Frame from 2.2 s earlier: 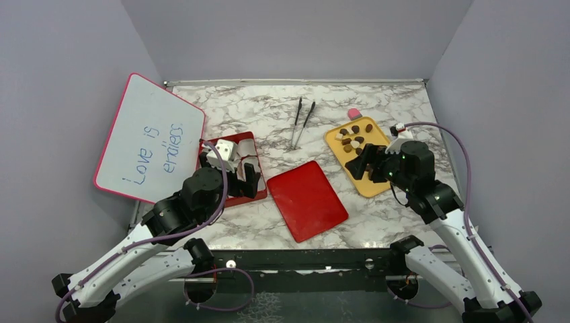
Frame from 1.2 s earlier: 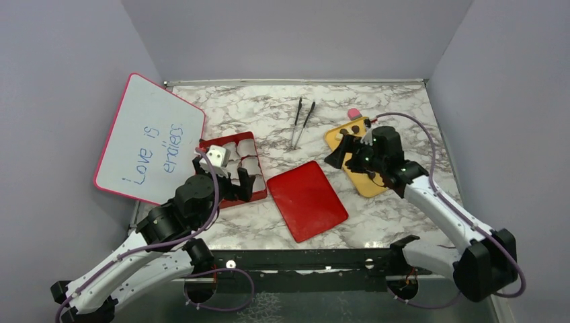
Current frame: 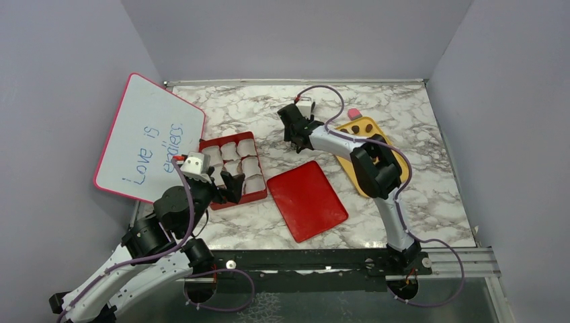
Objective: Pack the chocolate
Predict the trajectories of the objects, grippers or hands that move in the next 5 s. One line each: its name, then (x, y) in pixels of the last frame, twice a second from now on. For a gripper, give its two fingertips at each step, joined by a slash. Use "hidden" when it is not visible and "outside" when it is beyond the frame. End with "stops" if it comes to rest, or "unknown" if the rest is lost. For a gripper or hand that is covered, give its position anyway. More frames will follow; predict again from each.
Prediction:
black-tipped metal tongs: (301, 122) (301, 122) (301, 122) (301, 122) (308, 126) (317, 135) (331, 149) (347, 157) (356, 155) stops
robot's left gripper: (214, 167)/(243, 173) (217, 167)/(246, 174) (217, 167)/(246, 174) (217, 167)/(246, 174) (217, 167)/(245, 171) (221, 163)/(248, 164) (237, 158)/(265, 164) (226, 165)/(254, 173) stops
robot's right gripper: (291, 135)/(303, 136) (296, 137)/(306, 137) (298, 134)/(310, 134) (299, 131)/(307, 131) (306, 130)/(312, 129) (314, 140)/(321, 139) (331, 153)/(339, 152) (347, 160)/(355, 158) (357, 159)/(365, 158) (355, 159)/(362, 159) (353, 160)/(361, 159)

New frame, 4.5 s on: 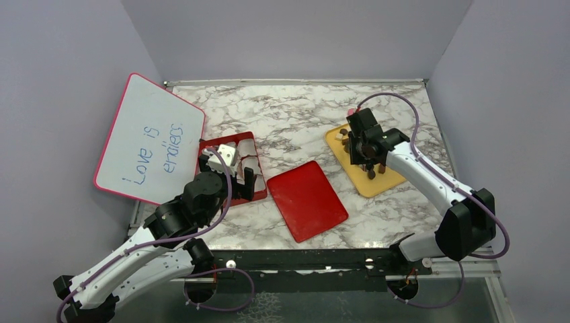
black-tipped metal tongs: (357, 155) (355, 156) (354, 157) (352, 157) (350, 156) (349, 155) (332, 163) (302, 181) (289, 187) (281, 189) (276, 187)
round caramel chocolate: (347, 148) hidden hidden hidden hidden (337, 140) (313, 148) (279, 168) (267, 175) (261, 178) (256, 174)
robot's left gripper: (227, 165)/(255, 174) (227, 166)/(255, 175) (227, 165)/(255, 175) (226, 165)/(255, 175) (225, 165)/(254, 174) (223, 165)/(252, 173) (212, 163)/(242, 169) (205, 163)/(236, 167) (197, 163)/(228, 165) stops
robot's right gripper: (355, 159)/(363, 159) (353, 160)/(361, 159) (352, 160)/(360, 160) (351, 161)/(358, 161) (353, 161)/(359, 160) (352, 158)/(357, 157) (334, 168)/(338, 167) (307, 185)/(311, 183) (286, 194)/(289, 191) (284, 195)/(288, 192) (280, 189)/(284, 186)

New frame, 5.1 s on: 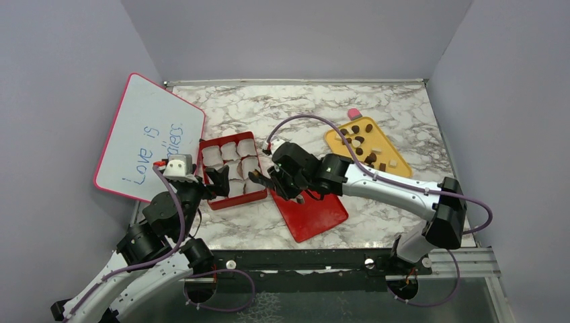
black-tipped metal tongs: (275, 188) (275, 192) (275, 193) (274, 192) (285, 180) (306, 170) (337, 164) (358, 161) (361, 167) (360, 172) (360, 172)
round caramel chocolate: (255, 176) (256, 182) (258, 185) stops
robot's left gripper: (196, 164)/(226, 165) (196, 163)/(226, 165) (195, 163)/(226, 164) (196, 163)/(226, 164) (201, 163)/(232, 165) (227, 167)/(255, 174) (234, 170)/(261, 180) (231, 169)/(258, 180) stops
robot's right gripper: (278, 192)/(282, 189) (277, 198)/(282, 194) (277, 199)/(283, 194) (276, 198)/(283, 192) (285, 184)/(292, 179) (316, 173)/(324, 170) (351, 172)/(360, 171) (359, 177)/(369, 177) (362, 175)/(371, 176) (359, 175)/(367, 176) (361, 176)/(366, 176)

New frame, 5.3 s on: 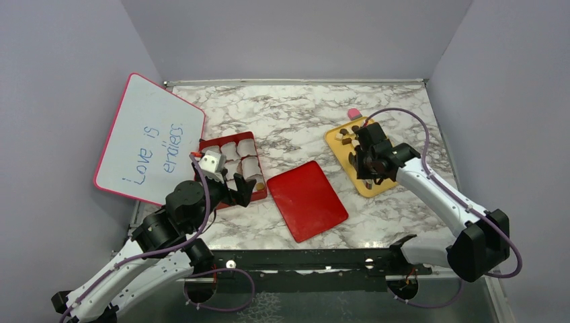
black-tipped metal tongs: (359, 171) (338, 163) (302, 171) (272, 186) (260, 193) (258, 194) (263, 187) (292, 177) (339, 171) (369, 165) (369, 170)
oblong caramel chocolate: hidden (322, 149) (280, 158) (250, 176) (237, 185) (236, 187) (235, 186) (235, 186) (235, 186) hidden hidden
robot's left gripper: (228, 169)/(255, 179) (220, 169)/(248, 176) (202, 168)/(230, 170) (193, 169)/(221, 168) (192, 170)/(219, 169) (192, 170)/(219, 169) (191, 170)/(219, 169) (196, 169)/(224, 169) (218, 168)/(247, 173) (236, 173)/(263, 183) (238, 173)/(264, 185)
robot's right gripper: (359, 174)/(364, 174) (340, 165)/(344, 164) (300, 178)/(304, 176) (272, 194)/(276, 192) (262, 198)/(265, 196) (261, 200)/(266, 197) (264, 196)/(270, 192) (287, 177)/(293, 173) (345, 172)/(352, 171) (368, 175)/(376, 175) (371, 183)/(380, 185)

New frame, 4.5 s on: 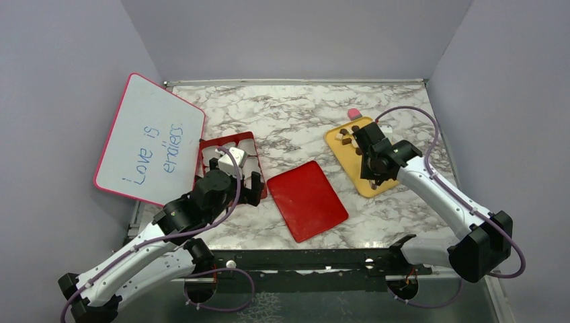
black-tipped metal tongs: (369, 165) (369, 170) (369, 175) (368, 178) (363, 173) (348, 161) (320, 163) (280, 180) (254, 190) (241, 195) (241, 196)
small brown chocolate: hidden hidden hidden hidden (354, 160) (332, 145) (298, 149) (260, 167) hidden hidden hidden
robot's left gripper: (236, 173)/(263, 183) (238, 173)/(264, 185) (237, 173)/(263, 184) (234, 172)/(260, 182) (228, 170)/(255, 179) (228, 167)/(256, 175) (222, 157)/(251, 163) (219, 152)/(248, 158) (207, 150)/(236, 154) (200, 152)/(229, 156) (201, 155)/(230, 158)
robot's right gripper: (368, 175)/(376, 175) (371, 183)/(380, 185) (370, 187)/(377, 188) (367, 185)/(372, 186) (363, 177)/(368, 177) (349, 165)/(353, 165) (322, 167)/(326, 166) (282, 184)/(286, 182) (258, 196)/(261, 194) (246, 201)/(249, 198) (246, 203)/(250, 198)

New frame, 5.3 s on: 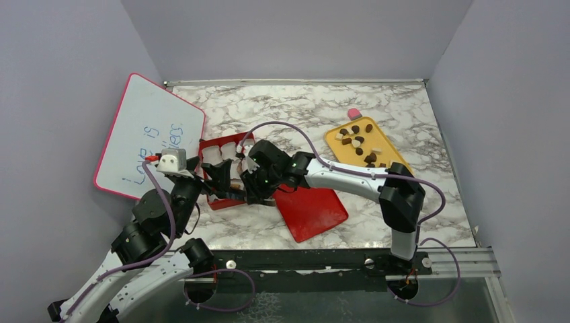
black-tipped metal tongs: (243, 196) (253, 191) (281, 180) (312, 170) (339, 165) (358, 167) (376, 169) stops
robot's left gripper: (199, 156)/(229, 158) (201, 156)/(232, 160) (215, 155)/(245, 163) (231, 165)/(258, 175) (229, 167)/(257, 177) (227, 167)/(254, 178) (225, 167)/(253, 177) stops
robot's right gripper: (248, 203)/(253, 198) (257, 198)/(263, 194) (280, 184)/(287, 180) (311, 173)/(318, 171) (345, 167)/(352, 166) (368, 169)/(376, 169) (379, 170)/(387, 171) (380, 173)/(388, 175) (380, 173)/(388, 175) stops

